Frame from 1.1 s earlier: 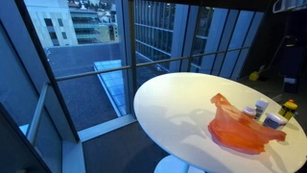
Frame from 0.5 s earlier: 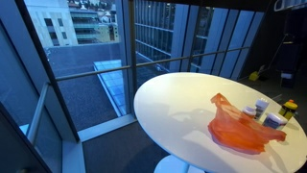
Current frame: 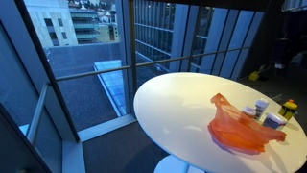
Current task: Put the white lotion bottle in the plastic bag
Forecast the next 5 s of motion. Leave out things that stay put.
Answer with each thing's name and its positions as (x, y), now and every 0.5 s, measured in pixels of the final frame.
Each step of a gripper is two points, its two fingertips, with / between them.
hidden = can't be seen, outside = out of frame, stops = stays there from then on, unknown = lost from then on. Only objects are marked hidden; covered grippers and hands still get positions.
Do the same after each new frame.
white lotion bottle: (260, 109) (260, 109) (260, 109) (260, 109) (260, 109) (260, 109) (260, 108) (259, 105) (254, 91) (244, 91) (240, 97)
gripper: (305, 70)/(283, 76) (300, 74)/(276, 77) (295, 79)/(273, 82) (293, 80)/(272, 83) (282, 91)/(263, 92) (275, 99)/(258, 100) (270, 104)/(260, 105) (266, 101)/(260, 101) (261, 86)/(255, 87) (253, 84)/(246, 86) (247, 90)/(241, 92)

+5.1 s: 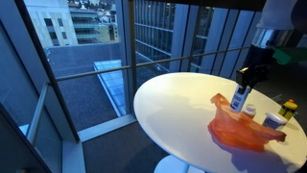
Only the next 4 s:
white lotion bottle: (239, 98) (233, 106) (227, 106) (222, 102) (221, 98) (222, 97) stops
orange plastic bag: (240, 129) (239, 128) (232, 123) (223, 115) (218, 109) (217, 106) stops
gripper: (247, 92)/(241, 93) (241, 101)/(235, 102) (233, 104)/(227, 105) (228, 96)/(223, 97) (227, 94)/(221, 94) (227, 92)/(222, 92) (230, 92)/(225, 92) (230, 93)/(224, 93) (237, 85)/(223, 85)

